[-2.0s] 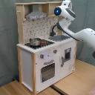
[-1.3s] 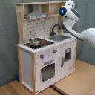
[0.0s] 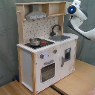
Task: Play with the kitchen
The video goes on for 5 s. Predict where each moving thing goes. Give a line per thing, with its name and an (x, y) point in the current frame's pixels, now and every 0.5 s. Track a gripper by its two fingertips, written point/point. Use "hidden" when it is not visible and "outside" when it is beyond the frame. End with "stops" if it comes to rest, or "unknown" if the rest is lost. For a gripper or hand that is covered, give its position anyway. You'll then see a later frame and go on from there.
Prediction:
gripper: (77, 7)/(74, 15) (75, 6)/(72, 14) (70, 4)/(68, 13) (67, 2)/(66, 12) (63, 4)/(63, 13) (57, 8)/(59, 17) (53, 12)/(56, 20) (52, 17)/(56, 24) (53, 21)/(58, 27) (54, 27)/(59, 32) (55, 34)/(61, 38)

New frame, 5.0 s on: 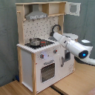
gripper: (55, 34)/(61, 38) (56, 41)/(62, 43) (56, 44)/(61, 45) (55, 46)/(61, 46) (57, 48)/(62, 47) (59, 51)/(65, 49) (62, 52)/(67, 50) (61, 51)/(66, 49) (59, 51)/(65, 49) (57, 51)/(62, 49) (54, 52)/(59, 50)

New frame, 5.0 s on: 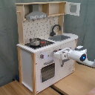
gripper: (54, 52)/(59, 50) (52, 53)/(57, 51) (54, 52)/(54, 52) (55, 52)/(55, 52) (55, 52)/(55, 52) (55, 52)/(55, 52) (55, 52)/(55, 52) (55, 52)/(55, 52) (55, 52)/(55, 52) (54, 50)/(55, 53) (53, 50)/(56, 56)

